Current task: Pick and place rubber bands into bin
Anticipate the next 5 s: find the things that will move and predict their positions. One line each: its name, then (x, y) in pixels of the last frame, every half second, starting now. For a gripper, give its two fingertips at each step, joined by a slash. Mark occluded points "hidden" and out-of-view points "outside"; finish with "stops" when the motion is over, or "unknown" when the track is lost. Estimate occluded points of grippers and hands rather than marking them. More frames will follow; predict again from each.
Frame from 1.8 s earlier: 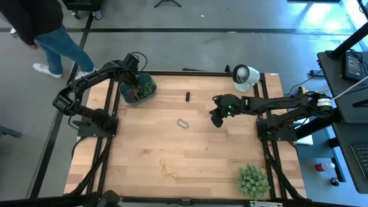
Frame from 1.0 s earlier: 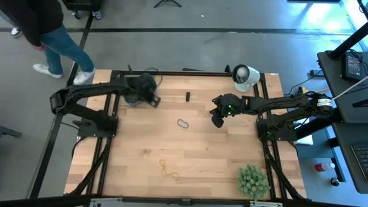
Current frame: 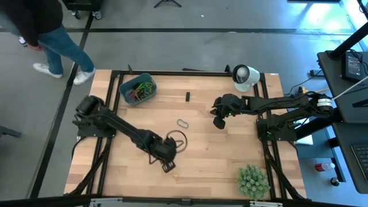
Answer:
yellow rubber band: (167, 170) hidden hidden hidden hidden hidden (136, 93) stops
robot's left gripper: (169, 158)/(169, 158) (164, 159)/(165, 162) (160, 157)/(161, 161) (162, 157)/(162, 157) (160, 124)/(160, 124) (137, 86)/(137, 86) (129, 84)/(129, 84) (136, 89)/(137, 90) (134, 85)/(138, 88) (138, 81)/(142, 84) (138, 79)/(142, 83)
robot's right gripper: (210, 113)/(210, 113) (212, 114)/(212, 114) (212, 114)/(212, 114) (212, 114)/(212, 114) (212, 114)/(212, 113) (211, 114)/(211, 113) (207, 108)/(207, 108) (207, 105)/(207, 105) (207, 105)/(207, 105) (201, 99)/(202, 99) (186, 94)/(190, 91)

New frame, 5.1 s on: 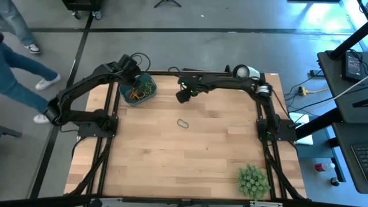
black rubber band: hidden hidden hidden hidden (205, 101) (205, 112) (205, 112) (205, 111) (205, 110) (205, 109) hidden
robot's left gripper: (137, 81)/(141, 84) (134, 87)/(138, 89) (151, 87)/(153, 91) (174, 94)/(176, 98) (199, 105)/(201, 109) (208, 113)/(209, 118) (208, 111)/(209, 116) (208, 113)/(210, 118) (209, 113)/(209, 115) (209, 112)/(209, 112) (195, 105)/(195, 105)
robot's right gripper: (186, 94)/(190, 92) (186, 98)/(191, 95) (191, 94)/(191, 94) (200, 87)/(200, 87) (202, 101)/(202, 100) (203, 113)/(203, 113) (203, 113)/(203, 113) (203, 111)/(203, 111) (203, 111)/(203, 111) (203, 110)/(203, 109) (208, 105)/(211, 100)

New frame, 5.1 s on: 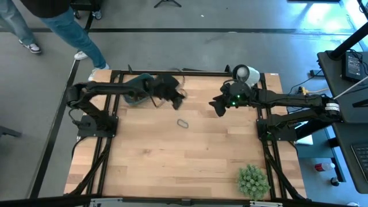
robot's left gripper: (186, 99)/(186, 99) (145, 83)/(145, 83) (142, 87)/(144, 88) (141, 83)/(144, 86) (142, 80)/(146, 83) (150, 87)/(153, 90) (151, 88)/(154, 91) (150, 87)/(154, 90) (151, 89)/(155, 92) (152, 90)/(155, 93) (161, 93)/(165, 97)
robot's right gripper: (209, 104)/(212, 100) (205, 107)/(209, 104) (199, 105)/(203, 103) (199, 105)/(203, 103) (198, 112)/(201, 108) (195, 116)/(197, 112) (193, 122)/(195, 118) (186, 121)/(188, 116) (184, 123)/(186, 119) (186, 126)/(186, 126) (184, 116)/(184, 115)

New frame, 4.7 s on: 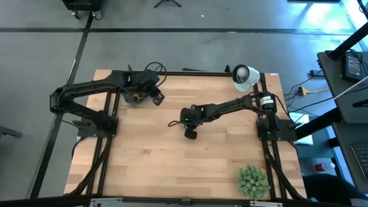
grey rubber band: hidden hidden (193, 104) (187, 101) (181, 98) hidden (142, 89) (142, 90) hidden (142, 90) (142, 90)
robot's left gripper: (157, 89)/(160, 93) (168, 96)/(171, 100) (190, 99)/(193, 106) (192, 105)/(192, 107) (180, 100)/(180, 100) (149, 87)/(149, 87) (140, 85)/(143, 87) (146, 84)/(149, 86) (162, 106)/(162, 106) (156, 115)/(156, 116) (148, 117)/(148, 117)
robot's right gripper: (187, 125)/(187, 125) (188, 108)/(188, 108) (194, 102)/(194, 102) (193, 103)/(193, 103) (193, 100)/(195, 97) (190, 105)/(193, 100) (189, 106)/(192, 101) (190, 106)/(192, 101) (200, 111)/(200, 111) (209, 116)/(209, 116) (210, 114)/(210, 113)

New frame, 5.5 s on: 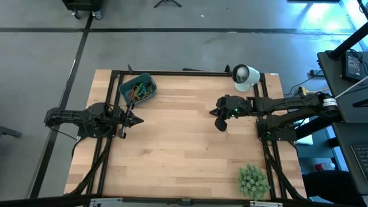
robot's right gripper: (210, 114)/(210, 113) (211, 117)/(211, 117) (221, 124)/(221, 124) (229, 122)/(229, 122) (231, 120)/(231, 120) stops

